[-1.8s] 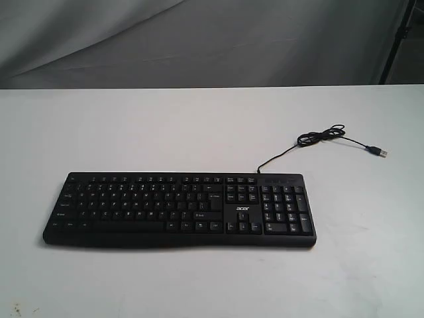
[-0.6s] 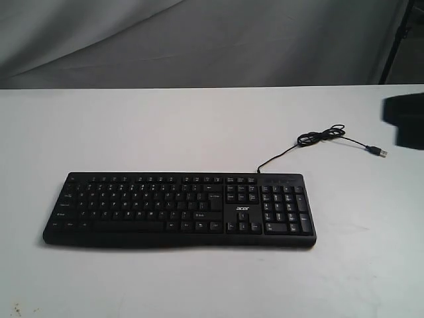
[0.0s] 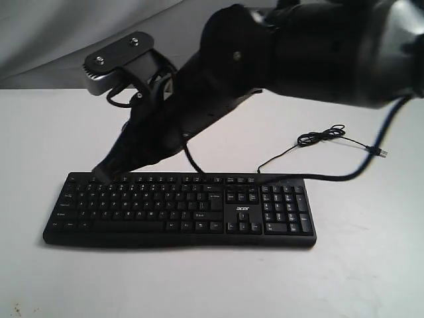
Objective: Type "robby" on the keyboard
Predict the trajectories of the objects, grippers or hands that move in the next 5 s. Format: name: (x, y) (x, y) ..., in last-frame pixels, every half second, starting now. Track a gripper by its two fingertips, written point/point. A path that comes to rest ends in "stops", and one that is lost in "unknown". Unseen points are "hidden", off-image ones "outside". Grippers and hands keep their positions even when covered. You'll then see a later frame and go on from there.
robot's right gripper: (128, 151)/(128, 151) (108, 171)/(108, 171) (105, 183)/(105, 183) (108, 188)/(108, 188) (109, 188)/(109, 188) (110, 191)/(110, 191) (153, 173)/(153, 173) (161, 186)/(161, 186) (165, 187)/(165, 187) stops

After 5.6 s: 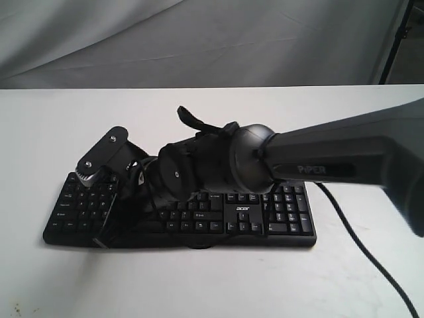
robot's right gripper: (120, 201)/(120, 201) (122, 204)/(122, 204) (125, 210)/(125, 210) (121, 202)/(121, 202) (124, 209)/(124, 209) (123, 206)/(123, 206) (127, 177)/(127, 177) (131, 187)/(131, 187) (132, 189)/(132, 189) (134, 166)/(134, 166) (251, 121)/(251, 121)

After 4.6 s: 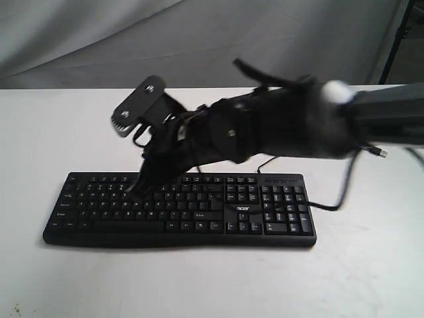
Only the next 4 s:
robot's right gripper: (150, 152)/(150, 152) (261, 120)/(261, 120) (313, 125)/(313, 125) outside outside outside stops

